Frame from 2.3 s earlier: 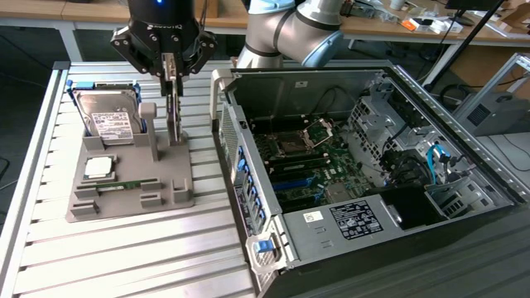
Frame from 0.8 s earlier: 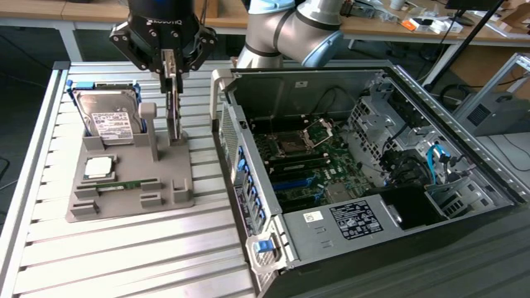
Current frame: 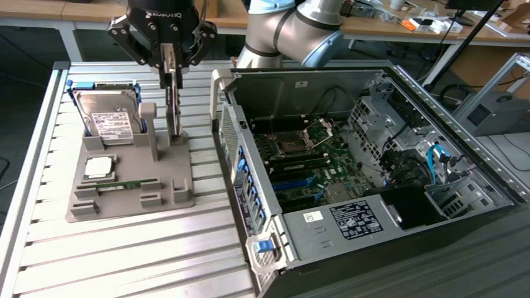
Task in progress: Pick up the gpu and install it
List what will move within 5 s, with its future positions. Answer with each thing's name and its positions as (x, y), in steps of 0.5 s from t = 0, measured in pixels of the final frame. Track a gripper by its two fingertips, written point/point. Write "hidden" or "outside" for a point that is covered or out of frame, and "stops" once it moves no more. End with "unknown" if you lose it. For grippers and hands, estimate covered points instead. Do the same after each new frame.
graphics card: (172, 92) (172, 89) (171, 87) (171, 85) (171, 83) (171, 82) stops
gripper: (178, 84)/(166, 84) (177, 79)/(165, 79) (177, 78)/(165, 78) (177, 76)/(165, 76) (177, 75)/(165, 75) (177, 73)/(165, 73) stops

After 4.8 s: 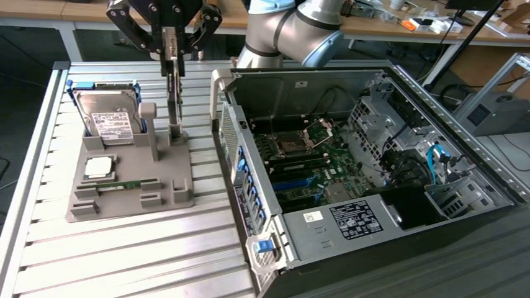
graphics card: (173, 79) (175, 79) (176, 79) (178, 79) (179, 79) (180, 79) stops
gripper: (179, 71)/(167, 71) (181, 71)/(169, 71) (183, 71)/(170, 71) (184, 71)/(172, 71) (185, 71)/(173, 71) (186, 71)/(174, 71) stops

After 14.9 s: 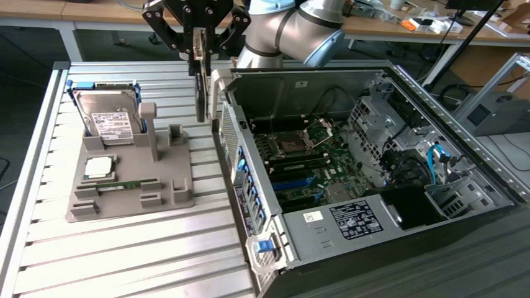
graphics card: (200, 79) (201, 79) (202, 79) (203, 79) (204, 79) (205, 79) (206, 79) (207, 79) (209, 79) stops

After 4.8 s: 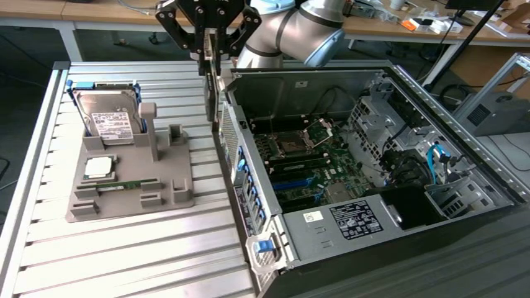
graphics card: (211, 79) (212, 79) (213, 79) (214, 79) (215, 79) (216, 79) (218, 79) (219, 79) stops
gripper: (214, 70)/(203, 70) (215, 70)/(204, 70) (216, 70)/(205, 70) (217, 70)/(206, 70) (218, 70)/(207, 70) (219, 70)/(208, 70) (220, 70)/(209, 70) (221, 70)/(210, 70) stops

